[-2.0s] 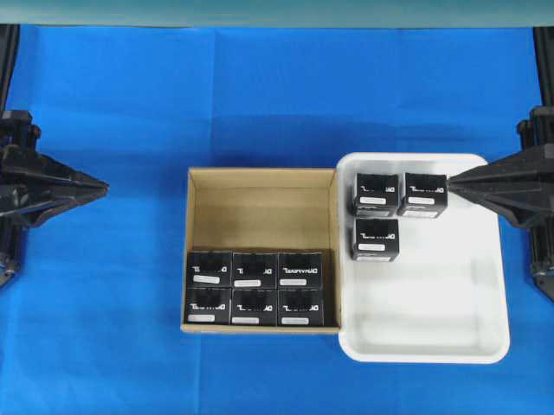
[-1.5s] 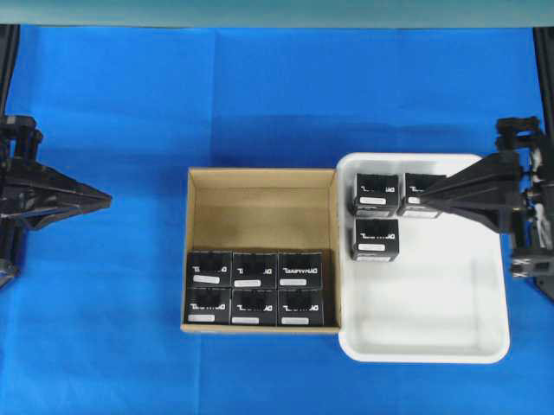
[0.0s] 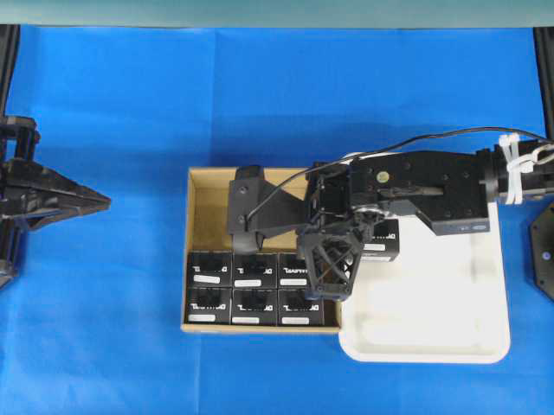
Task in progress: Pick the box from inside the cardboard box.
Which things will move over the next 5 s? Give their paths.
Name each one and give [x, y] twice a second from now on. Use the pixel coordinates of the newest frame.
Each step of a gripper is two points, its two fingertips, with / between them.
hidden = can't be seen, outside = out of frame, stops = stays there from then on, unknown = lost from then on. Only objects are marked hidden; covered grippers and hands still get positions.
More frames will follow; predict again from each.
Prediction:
small black box with white label: [300, 271] [300, 271] [300, 271] [301, 263] [301, 247] [302, 238] [302, 240] [301, 238] [333, 212] [378, 195] [439, 215]
robot's right gripper: [305, 257]/[305, 250] [294, 289]/[292, 230] [290, 292]/[287, 235] [292, 293]/[290, 237] [294, 269]/[292, 215] [293, 276]/[291, 221] [293, 276]/[291, 222] [293, 266]/[292, 232] [296, 244]/[294, 207] [373, 222]/[372, 181] [446, 242]/[445, 203]

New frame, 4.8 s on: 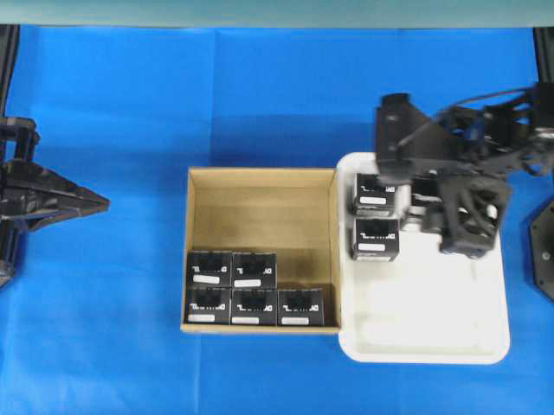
small black box with white label: [429, 205] [453, 228] [436, 242] [432, 242] [429, 242] stops
robot's right gripper: [422, 233]/[421, 193] [448, 253]/[447, 216] [430, 266]/[429, 230] [419, 267]/[418, 233] [418, 265]/[417, 231] [418, 271]/[417, 226] [418, 274]/[417, 222] [423, 252]/[423, 194] [445, 237]/[444, 175] [450, 234]/[448, 167] [450, 232]/[448, 165]

